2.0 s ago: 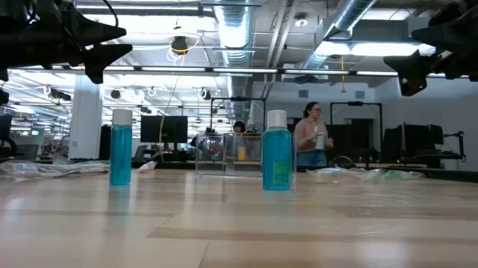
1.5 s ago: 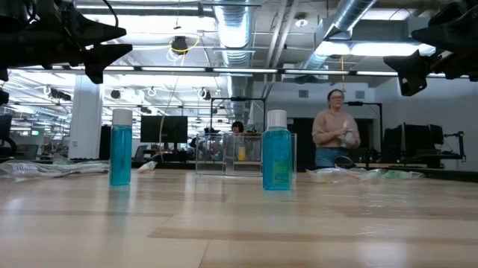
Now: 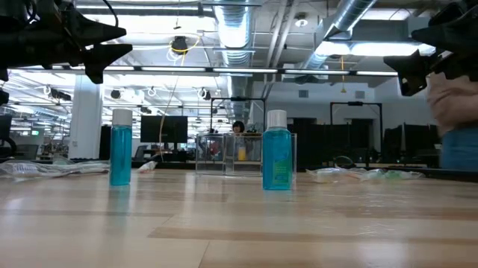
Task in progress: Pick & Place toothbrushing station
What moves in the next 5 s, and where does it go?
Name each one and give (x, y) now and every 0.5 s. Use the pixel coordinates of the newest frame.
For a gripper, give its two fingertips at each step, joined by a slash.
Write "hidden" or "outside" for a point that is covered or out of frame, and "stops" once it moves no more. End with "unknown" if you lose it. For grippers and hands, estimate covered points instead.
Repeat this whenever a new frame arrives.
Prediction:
robot's left gripper: (132, 47)/(126, 33) (132, 47)/(126, 33) (132, 47)/(126, 33) (132, 47)/(126, 33) (132, 47)/(126, 33) (132, 46)/(126, 32) (136, 56)/(133, 41) (138, 65)/(138, 50) (136, 37)/(132, 19) stops
robot's right gripper: (409, 40)/(384, 62) (409, 40)/(384, 62) (409, 40)/(384, 62) (409, 40)/(384, 62) (409, 40)/(384, 62) (409, 40)/(384, 62) (409, 40)/(384, 62) (409, 12)/(384, 37) outside outside outside

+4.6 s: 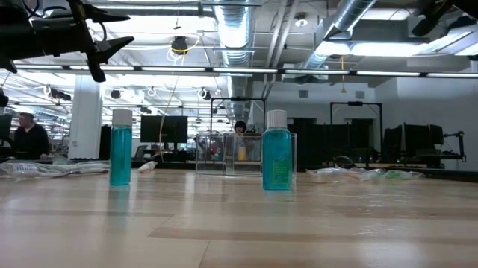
robot's left gripper: (134, 37)/(131, 19) (134, 36)/(130, 17) outside (159, 90)/(154, 79) (135, 74)/(121, 58) (133, 114)/(118, 104) (137, 108)/(123, 95) (138, 108)/(125, 96) (137, 113)/(125, 101) (135, 125)/(124, 115) (119, 128)/(110, 120)

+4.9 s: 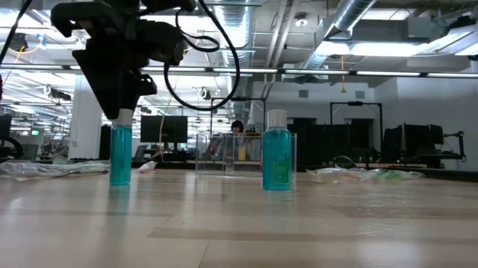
blue mouthwash bottle with white cap: (121, 147) (121, 147) (119, 145) (118, 143) (124, 140) (163, 127) (201, 114) (232, 106) (234, 118) (234, 127) (234, 137)
robot's left gripper: (123, 127)/(113, 119) (124, 128)/(116, 119) (126, 128)/(116, 118) (125, 125)/(119, 119) (150, 102)/(148, 95) (218, 51)/(219, 45) (229, 87)/(230, 83) (231, 90)/(231, 86) (233, 103)/(233, 100) (233, 121)/(232, 118) (233, 121)/(232, 119)

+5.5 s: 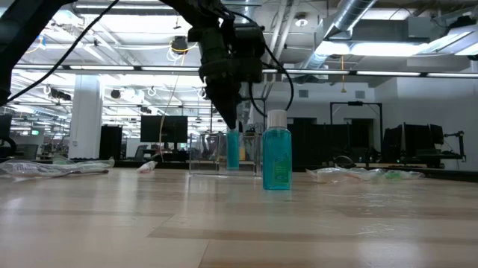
robot's left gripper: (234, 132)/(233, 130) (232, 135)/(231, 134) (236, 136)/(233, 132) (244, 122)/(242, 118) (268, 20)/(270, 3) outside outside outside outside outside (128, 6)/outside
robot's right gripper: outside outside outside outside outside outside outside (281, 14)/(277, 60) (279, 65)/(280, 91) (280, 62)/(280, 90) (274, 81)/(275, 107)

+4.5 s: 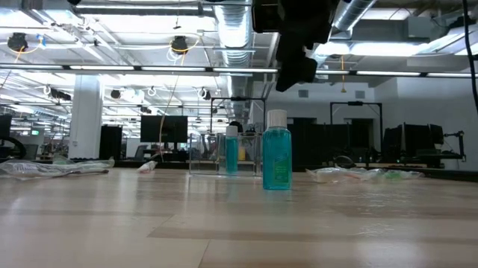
blue mouthwash bottle with green label: (277, 150) (277, 150) (277, 150) (277, 150) (277, 150) (278, 150) (279, 150) (279, 150) (278, 151) (255, 128) (229, 97)
robot's right gripper: (280, 62)/(280, 90) (274, 81)/(275, 107) (269, 81)/(272, 107) (271, 93)/(274, 115) (270, 112)/(273, 132) (266, 112)/(270, 133) (282, 114)/(283, 135) (278, 112)/(278, 134) (276, 121)/(277, 128) (256, 102)/(257, 109) (235, 74)/(237, 79)

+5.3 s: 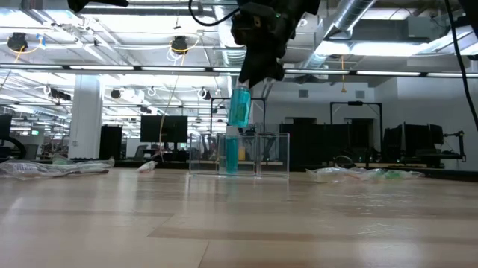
blue mouthwash bottle with green label: (240, 103) (243, 107) (244, 109) (244, 111) (245, 122) (247, 132) (249, 138) (251, 144) (253, 150) stops
robot's right gripper: (243, 83)/(245, 88) (246, 88)/(248, 92) (247, 91)/(249, 95) (247, 92)/(249, 96) (249, 108)/(252, 111) (247, 111)/(249, 115) (247, 111)/(249, 115) (253, 130)/(255, 133) (252, 130)/(255, 133) (250, 126)/(257, 136) (253, 126)/(260, 135)

